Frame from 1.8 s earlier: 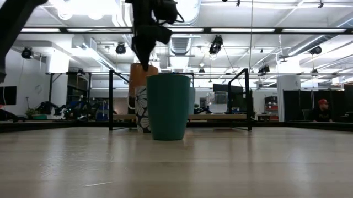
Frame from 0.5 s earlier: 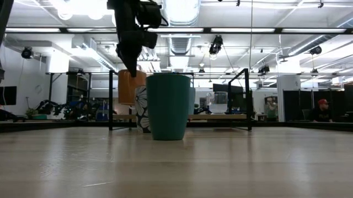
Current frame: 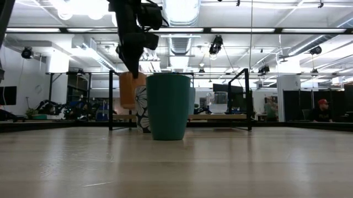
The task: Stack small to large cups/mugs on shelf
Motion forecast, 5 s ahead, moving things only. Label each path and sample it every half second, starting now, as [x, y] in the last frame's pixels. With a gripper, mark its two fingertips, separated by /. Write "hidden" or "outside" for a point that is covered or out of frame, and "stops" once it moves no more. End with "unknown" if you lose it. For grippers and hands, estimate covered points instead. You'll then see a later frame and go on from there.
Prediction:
orange mug: [133, 90] [133, 95] [134, 96] stops
robot's left gripper: [135, 78]/[135, 78] [135, 82]/[135, 82] [137, 82]/[137, 82] [137, 82]/[138, 82] [135, 88]/[135, 88] [139, 82]/[140, 81] [141, 64]/[143, 62] [129, 35]/[131, 31] [116, 14]/[113, 5] [81, 45]/[68, 36] [91, 69]/[81, 65]
robot's right gripper: outside/[218, 1] outside/[218, 2] outside/[218, 2] outside/[218, 2] outside/[218, 2] outside/[217, 3] outside/[218, 6] [218, 34]/[227, 40] [208, 26]/[213, 38] [212, 37]/[209, 48] [188, 55]/[186, 60]

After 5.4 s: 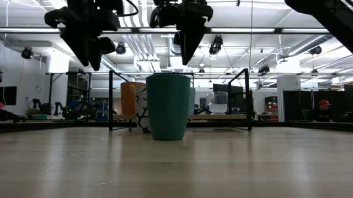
navy and white floral mug: [153, 109] [153, 109] [153, 109] [153, 109] [153, 109] [153, 109] [153, 109] [153, 109] [162, 108] [164, 109] hidden
robot's left gripper: [96, 70]/[87, 67] [86, 59]/[78, 57] [73, 44]/[69, 40] [73, 52]/[68, 48] stops
robot's right gripper: [188, 60]/[185, 65] [181, 70]/[177, 73] [172, 66]/[165, 68] [167, 72]/[161, 74] [166, 69]/[159, 73] [166, 81]/[160, 85] [167, 83]/[162, 87] [170, 85]/[165, 89] [182, 96]/[175, 100] [181, 101]/[180, 101] [183, 100]/[183, 100]

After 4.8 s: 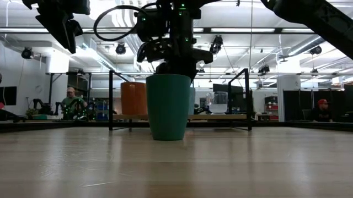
navy and white floral mug: hidden [176, 108] [181, 104] [187, 105] [185, 106] [184, 106] [191, 107] [191, 108] [186, 109] [178, 109] [171, 108]
robot's left gripper: [73, 53]/[68, 49] [73, 53]/[68, 49] [74, 53]/[68, 49] [74, 53]/[68, 49] [74, 53]/[68, 49] [74, 53]/[68, 49] [74, 53]/[68, 49] [85, 54]/[79, 49] [89, 61]/[82, 56] stops
robot's right gripper: [181, 100]/[181, 100] [188, 100]/[187, 100] [190, 94]/[190, 94] [200, 93]/[200, 93] [178, 91]/[178, 91] [192, 96]/[192, 96] [198, 96]/[197, 96] [196, 97]/[196, 97] [191, 99]/[191, 99] [187, 99]/[186, 100] [166, 97]/[166, 98]

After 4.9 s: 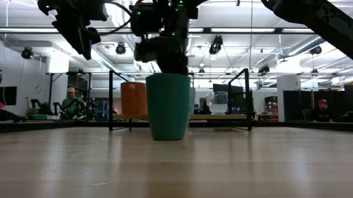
navy and white floral mug: [171, 108] hidden [181, 102] [178, 93] [179, 88] [177, 87] [177, 90] [175, 90] [173, 92] hidden hidden
robot's right gripper: [170, 98]/[171, 99] [169, 98]/[169, 98] [177, 89]/[177, 89] [178, 81]/[178, 81] [177, 73]/[177, 73] [173, 76]/[173, 76] [175, 78]/[175, 78] [171, 77]/[171, 77] [168, 76]/[169, 78] [168, 78]/[168, 78] [164, 79]/[165, 80]

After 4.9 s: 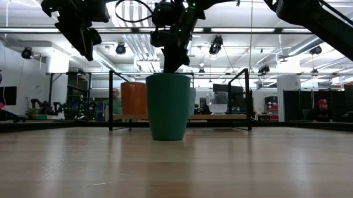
large green cup: [168, 107] [168, 107] [168, 107] [168, 107] [168, 107] [168, 107] [168, 107] [168, 107] [168, 107] [168, 107] [178, 107]
robot's left gripper: [90, 61]/[84, 56] [90, 60]/[84, 55] [90, 60]/[84, 55] [90, 59]/[84, 55] [106, 64]/[94, 59] [136, 49]/[121, 49] [159, 64]/[144, 67] [146, 57]/[131, 57] [132, 65]/[132, 65] [133, 82]/[133, 82] [154, 92]/[154, 92]
robot's right gripper: [165, 78]/[166, 79] [163, 86]/[165, 86] [160, 79]/[162, 81] [160, 67]/[163, 69] [174, 33]/[178, 37] [198, 8]/[203, 14] outside outside outside outside outside

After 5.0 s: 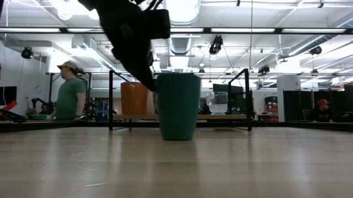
large green cup: [178, 107] [196, 107] [215, 107] [229, 107] stops
robot's left gripper: [154, 92]/[154, 92] [185, 96]/[185, 96] [204, 90]/[204, 90] [196, 83]/[196, 83] outside outside [102, 7]/[102, 7] [101, 6]/[101, 6] [95, 21]/[95, 21] stops
robot's right gripper: outside outside outside outside outside/[256, 9] outside/[246, 5] [238, 61]/[250, 67] [214, 62]/[225, 67] [218, 53]/[229, 61] [209, 61]/[221, 70] [218, 75]/[226, 82]

